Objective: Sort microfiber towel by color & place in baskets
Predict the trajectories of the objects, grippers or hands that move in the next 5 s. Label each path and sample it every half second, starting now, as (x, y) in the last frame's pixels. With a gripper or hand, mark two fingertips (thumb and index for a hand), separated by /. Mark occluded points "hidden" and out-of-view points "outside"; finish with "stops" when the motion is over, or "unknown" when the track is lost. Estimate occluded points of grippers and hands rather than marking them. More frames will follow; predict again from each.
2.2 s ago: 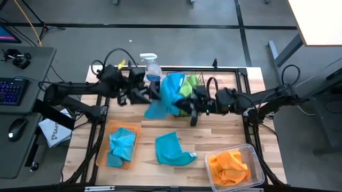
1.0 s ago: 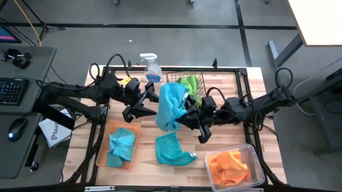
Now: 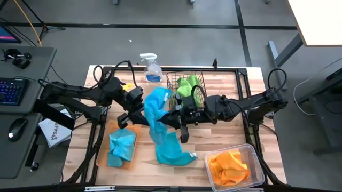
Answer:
light blue towel: (157, 113) (136, 121) (115, 130) (116, 134) (118, 138) (119, 141) stops
robot's left gripper: (159, 121)/(153, 126) (143, 113)/(143, 113) (116, 131)/(116, 131) (117, 142)/(117, 142) (128, 136)/(128, 136) (119, 148)/(119, 149) (118, 147)/(118, 152) (125, 138)/(123, 147) (127, 136)/(126, 143) (161, 139)/(159, 146) (173, 148)/(169, 158)
robot's right gripper: (157, 118)/(157, 118) (166, 100)/(169, 92) (178, 89)/(186, 80) (181, 91)/(189, 84) (181, 88)/(189, 81) (182, 90)/(190, 84) (182, 90)/(190, 84) (181, 91)/(189, 85) (182, 93)/(189, 87) (189, 98)/(196, 91) (193, 94)/(201, 88)

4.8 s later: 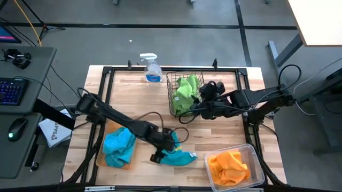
teal towel with white tag: (172, 151) (174, 152) (161, 133) (145, 134) (129, 135) (124, 138) (127, 140) (127, 141) (126, 140) stops
robot's left gripper: (171, 146)/(167, 155) (170, 146)/(167, 156) (157, 134)/(157, 134) (119, 120)/(119, 120) (118, 140)/(118, 140) (120, 149)/(120, 149) (125, 142)/(127, 144) (124, 140)/(127, 143) (130, 135)/(131, 138) (145, 94)/(145, 99) (139, 100)/(139, 101)
robot's right gripper: (192, 96)/(199, 89) (193, 94)/(201, 88) (194, 93)/(202, 86) (194, 92)/(202, 86) (195, 95)/(203, 89) (194, 92)/(203, 87) (195, 91)/(203, 86) (192, 92)/(200, 86) (191, 88)/(199, 83) (185, 86)/(193, 82) (198, 98)/(199, 98)

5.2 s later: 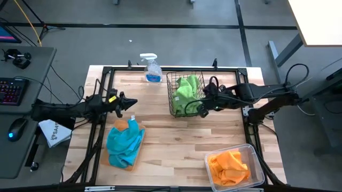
human hand: outside outside outside outside outside outside outside outside (1, 138)/(10, 131) (5, 134)/(14, 126) (6, 131)/(16, 121)
robot's right gripper: (201, 99)/(201, 99) (208, 103)/(208, 103) (212, 103)/(212, 103) stops

